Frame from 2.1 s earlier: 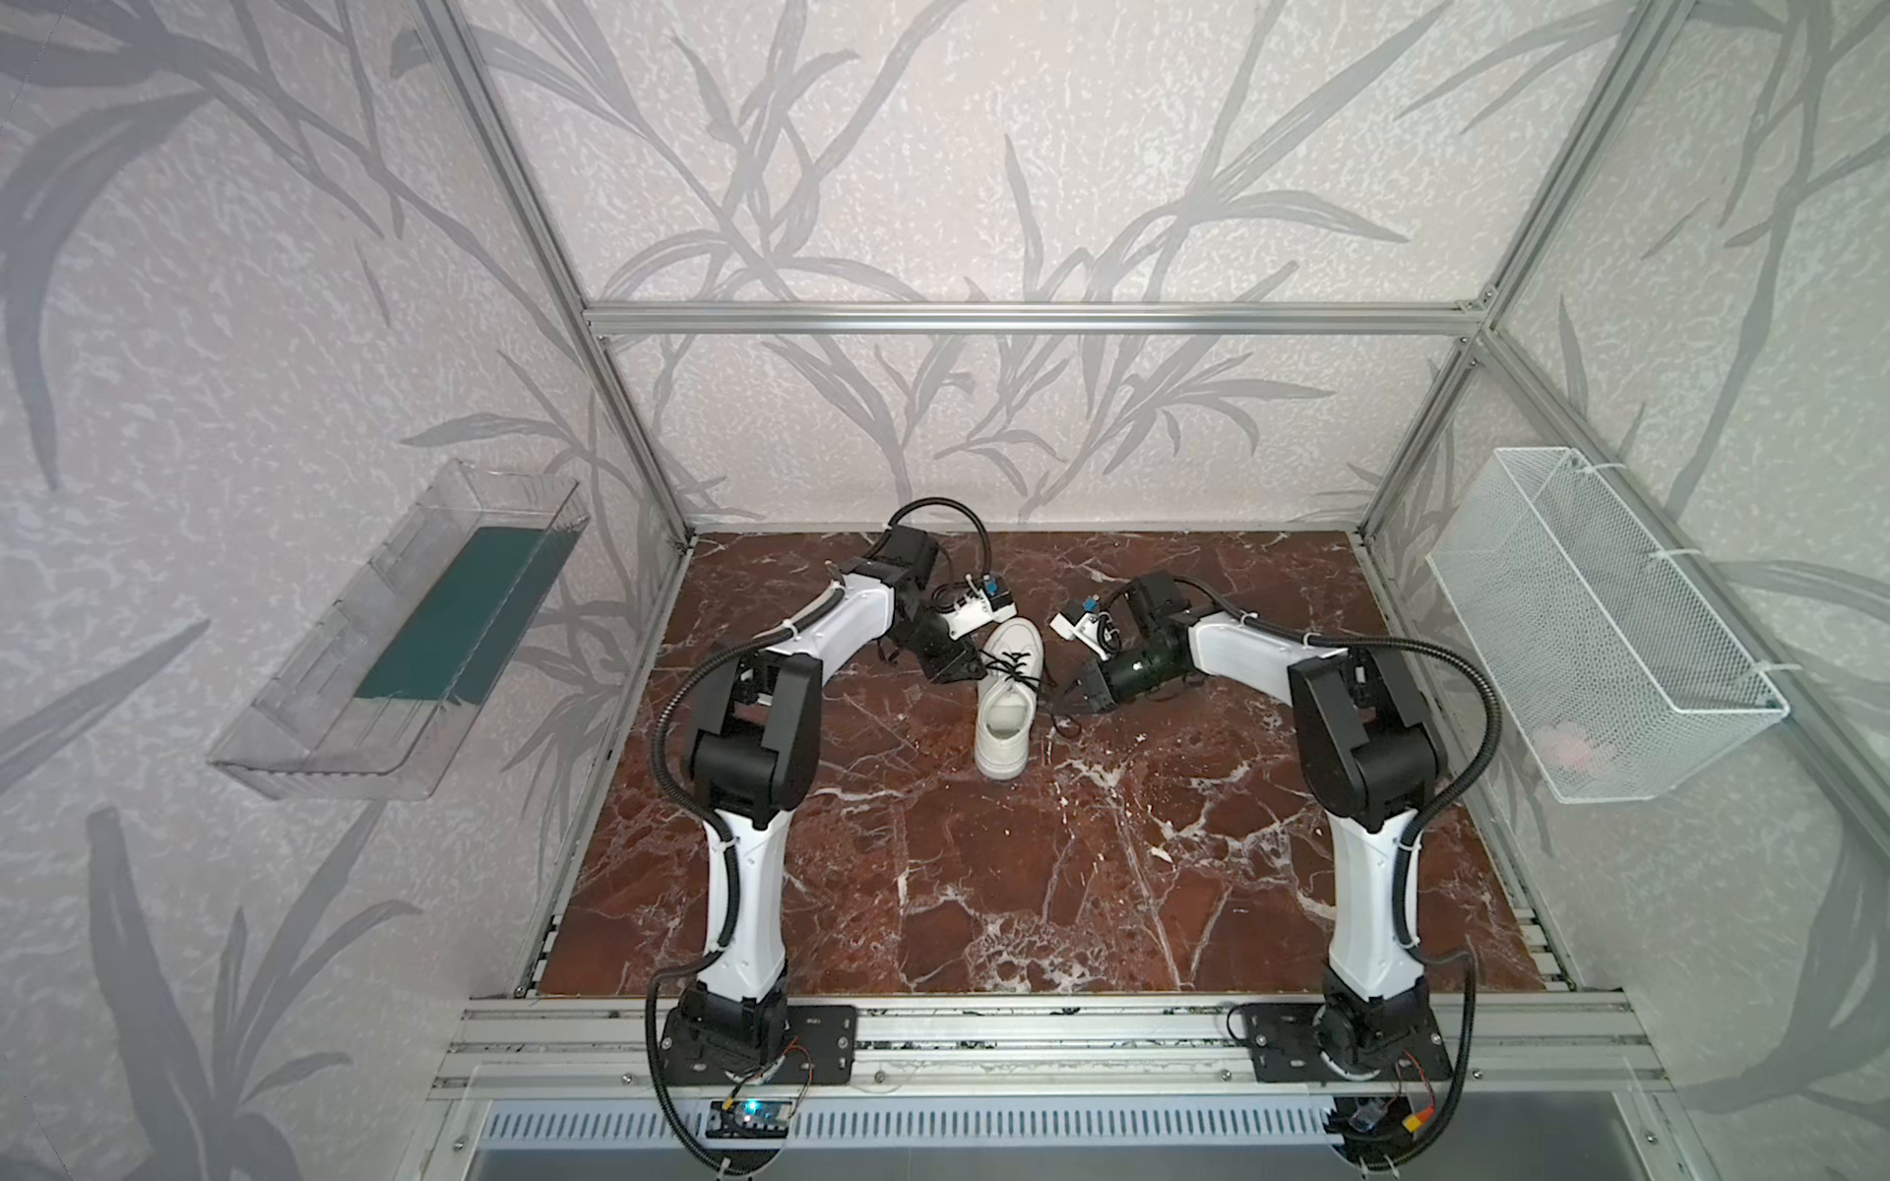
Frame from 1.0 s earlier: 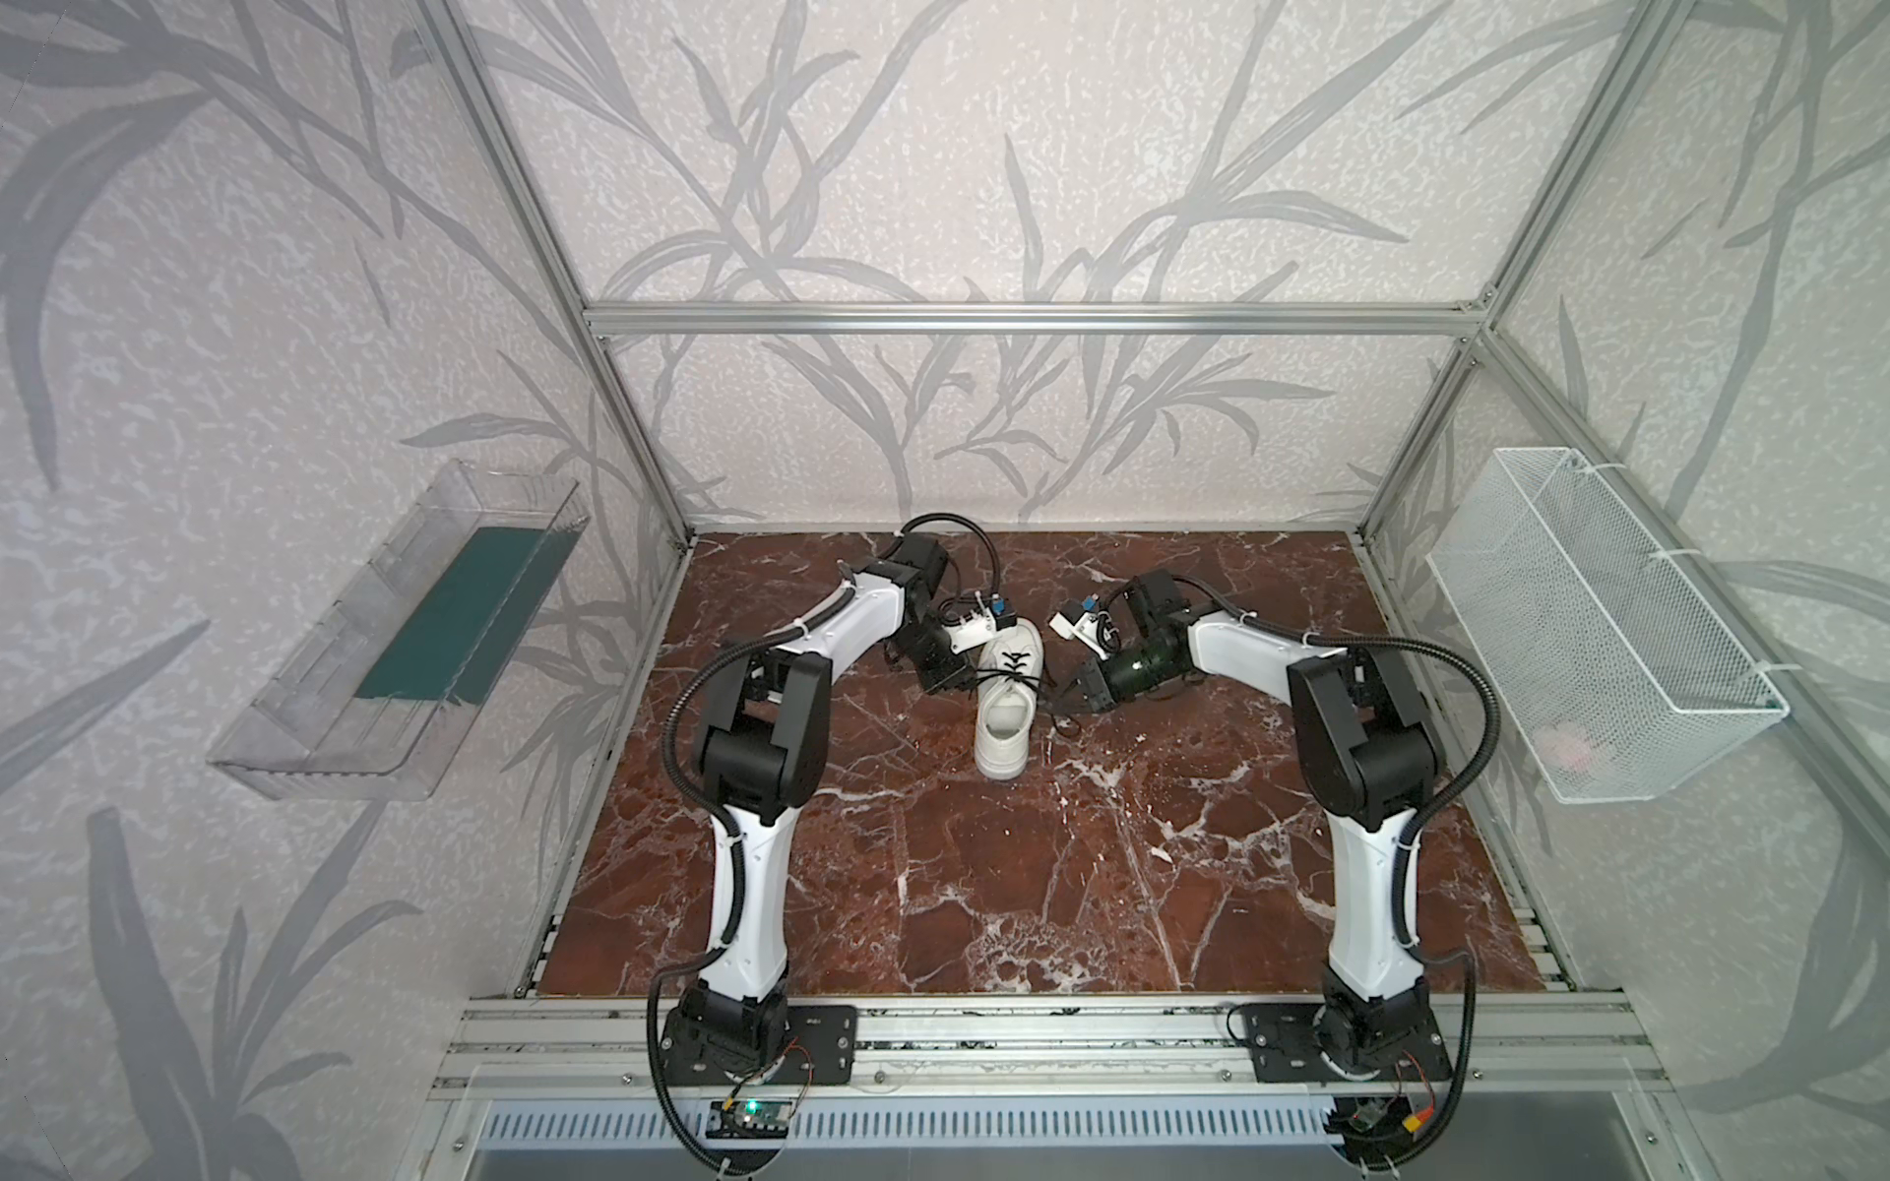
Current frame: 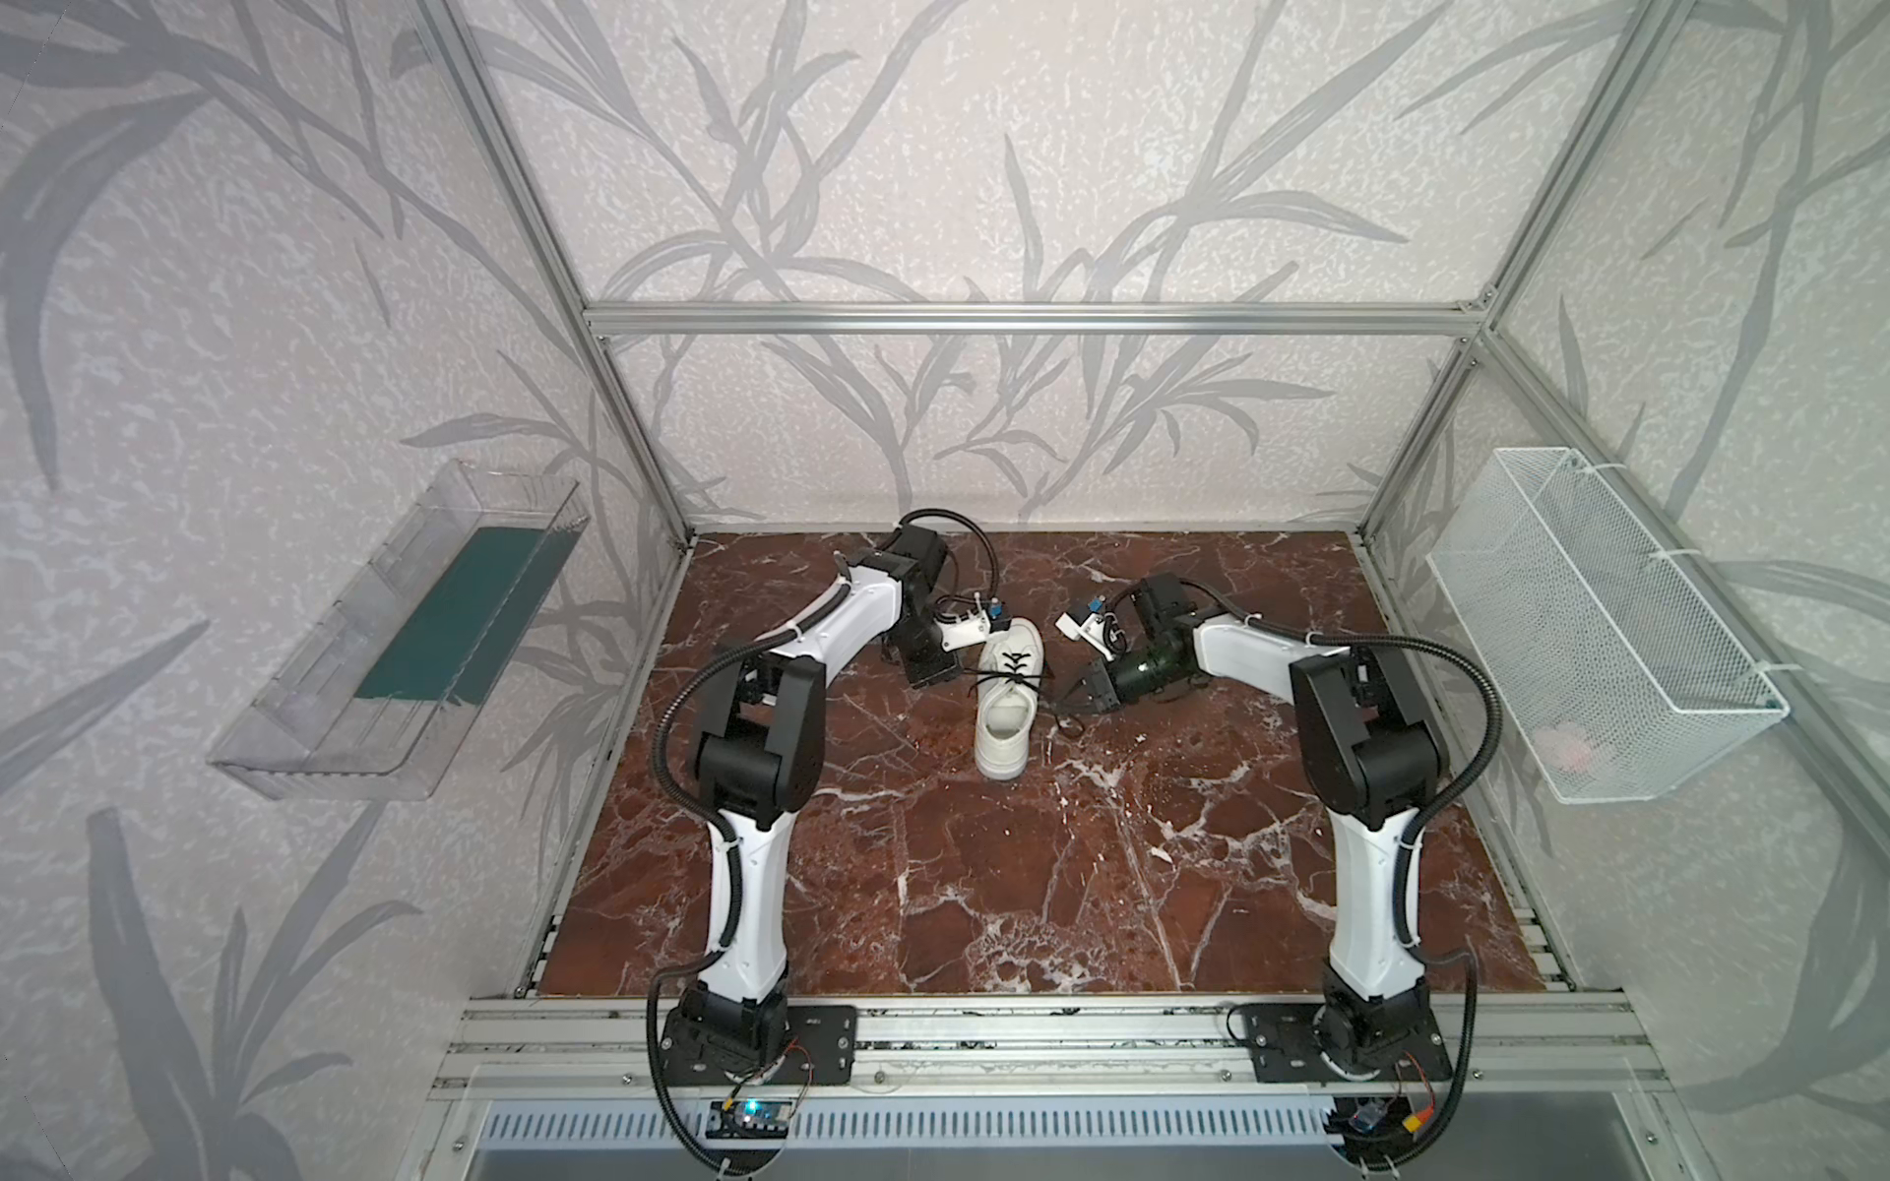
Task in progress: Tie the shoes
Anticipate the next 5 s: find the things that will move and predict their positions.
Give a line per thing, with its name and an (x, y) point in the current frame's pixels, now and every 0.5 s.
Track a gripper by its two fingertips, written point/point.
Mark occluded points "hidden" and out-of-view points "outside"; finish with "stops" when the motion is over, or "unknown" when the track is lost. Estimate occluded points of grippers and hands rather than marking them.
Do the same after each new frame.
left gripper: (954, 676)/(948, 682) (949, 679)/(943, 685) (948, 688)/(942, 694) (944, 680)/(923, 701) (953, 680)/(925, 720) (972, 704)/(956, 737) (1012, 713)/(989, 747) (1002, 698)/(987, 729) (997, 689)/(986, 717) stops

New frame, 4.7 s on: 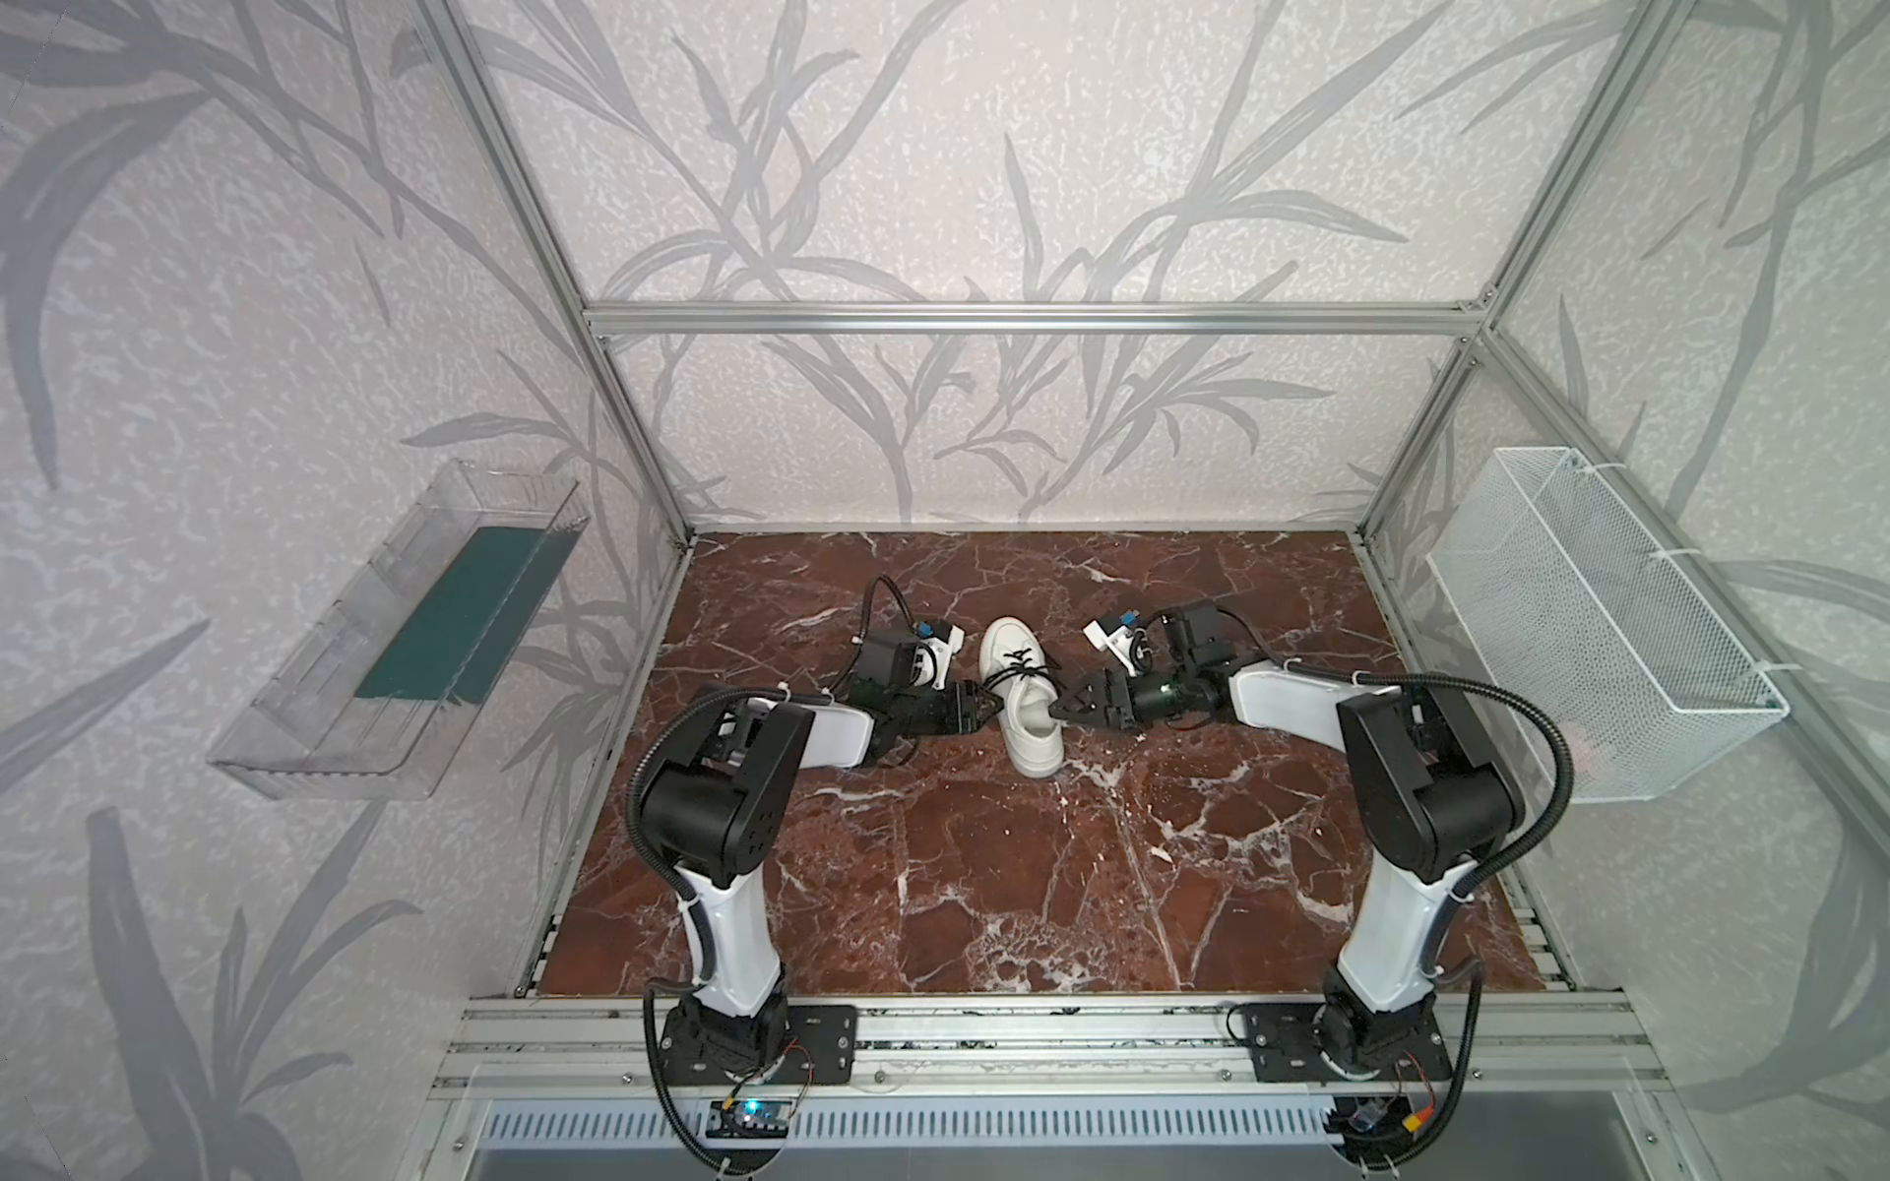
left gripper: (1004, 697)/(992, 715) (1004, 697)/(995, 712) (1006, 688)/(997, 701) (1003, 686)/(995, 698) (997, 687)/(990, 699) (992, 689)/(986, 701) (992, 692)/(986, 703) (988, 700)/(982, 709) (983, 707)/(978, 716) (980, 702)/(974, 714) (964, 667)/(957, 697)
right gripper: (1051, 706)/(1060, 715) (1057, 700)/(1066, 712) (1053, 689)/(1062, 701) (1048, 678)/(1057, 688) (1043, 667)/(1052, 675) (1037, 659)/(1046, 665) (1028, 665)/(1037, 671) (1023, 676)/(1032, 682) (1022, 679)/(1031, 685) (1037, 681)/(1046, 690) (1127, 689)/(1136, 712)

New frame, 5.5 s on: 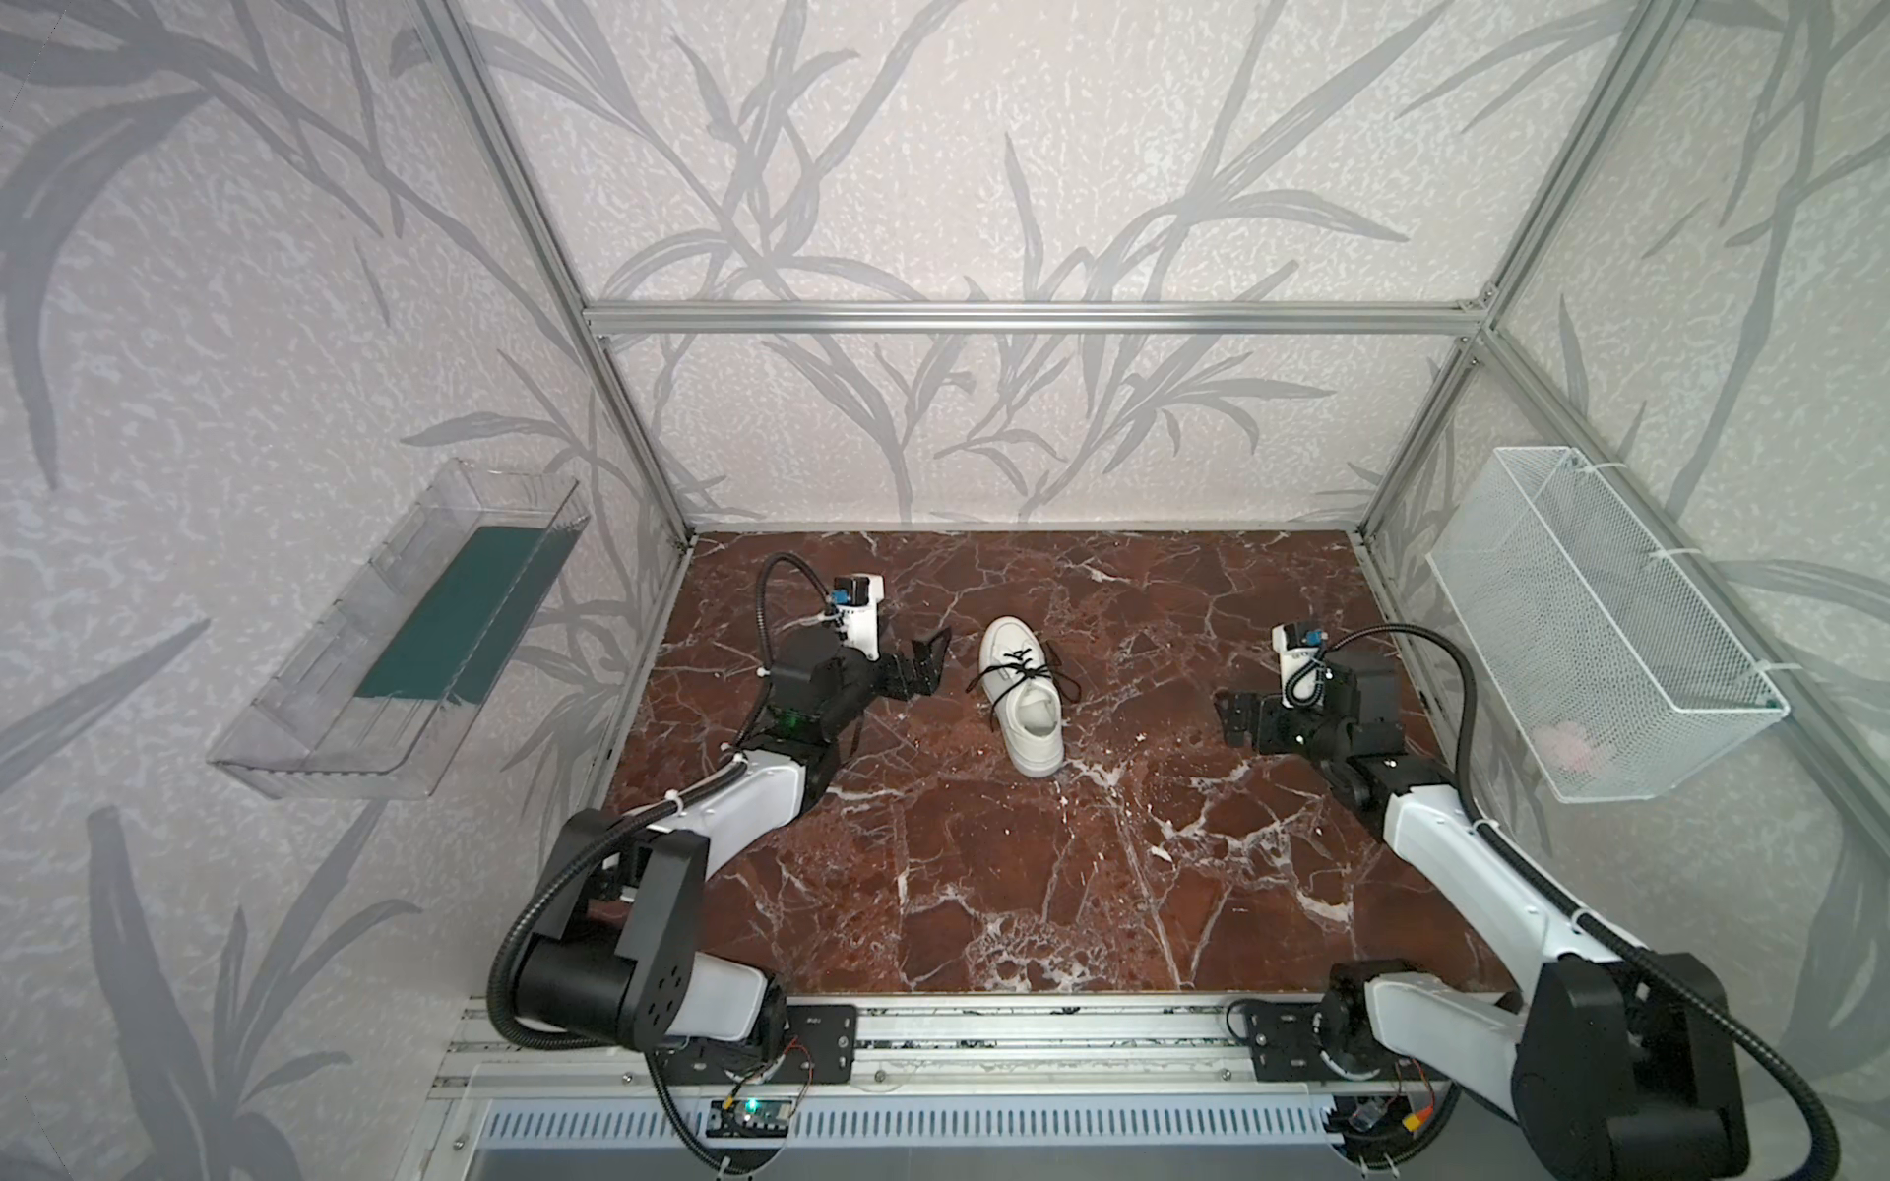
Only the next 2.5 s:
left gripper: (948, 632)/(939, 679) (856, 668)/(892, 696) (756, 720)/(847, 720) (747, 703)/(842, 703) (720, 717)/(830, 694) (720, 717)/(830, 694)

